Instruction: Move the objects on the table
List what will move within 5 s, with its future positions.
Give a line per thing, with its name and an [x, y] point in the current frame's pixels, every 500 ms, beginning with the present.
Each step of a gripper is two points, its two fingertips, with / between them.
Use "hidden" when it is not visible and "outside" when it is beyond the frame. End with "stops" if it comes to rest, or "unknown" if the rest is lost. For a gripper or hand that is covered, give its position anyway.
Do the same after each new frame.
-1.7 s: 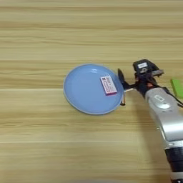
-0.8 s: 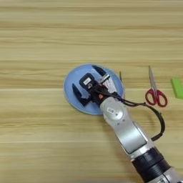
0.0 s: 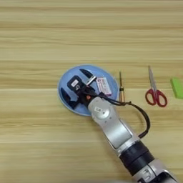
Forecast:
blue plate: [88, 90] [84, 91] [82, 91] stops
small white and pink box: [104, 87] [100, 86] [97, 86] stops
black robot gripper: [61, 87]/[79, 69] [59, 85]/[78, 67] [69, 72]/[91, 56] [100, 69]/[127, 60] [114, 80]/[142, 74] [115, 89]/[142, 84] [114, 94]/[141, 89] [113, 94]/[139, 90] [112, 93]/[137, 90] [112, 93]/[131, 90] [113, 91]/[124, 89]

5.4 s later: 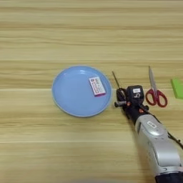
blue plate: [82, 91] [82, 91] [82, 91] [82, 91] [83, 91] [85, 91] [87, 90] stops
small white and pink box: [97, 86] [97, 86] [97, 86] [97, 86] [98, 87] [101, 88] [103, 90] stops
orange-handled screwdriver: [120, 88] [122, 88] [120, 89] [101, 80] [81, 85] [80, 89] [79, 93] stops
black robot gripper: [117, 90]/[122, 88] [119, 90]/[124, 88] [117, 92]/[122, 90] [99, 83]/[104, 81] [78, 87]/[84, 84] [72, 90]/[82, 86] [66, 93]/[80, 87] [67, 89]/[87, 81] [84, 74]/[111, 68] [114, 70]/[143, 68] [152, 73]/[181, 73]

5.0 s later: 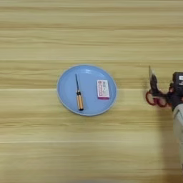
red-handled scissors: [155, 88] [155, 88] [155, 88] [151, 88] [148, 87] [146, 87] stops
black robot gripper: [152, 73]/[181, 73] [174, 82]/[182, 82] [171, 90]/[182, 90] [165, 89]/[182, 89] [164, 84]/[182, 84] [161, 79]/[179, 78] [132, 81]/[158, 78] [126, 83]/[153, 80] [126, 84]/[153, 82] [127, 86]/[153, 84] [128, 88]/[152, 86]

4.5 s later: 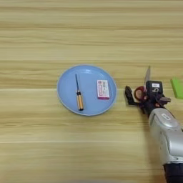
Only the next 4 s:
red-handled scissors: [146, 87] [145, 88] [144, 89] [144, 90] [134, 92] [132, 94] [134, 93] [136, 93] [137, 93]
black robot gripper: [127, 86]/[153, 84] [128, 88]/[152, 86] [129, 90]/[151, 87] [130, 92]/[150, 89] [120, 96]/[140, 92] [118, 98]/[139, 94] [120, 98]/[148, 93] [128, 86]/[157, 83] [133, 78]/[163, 77]

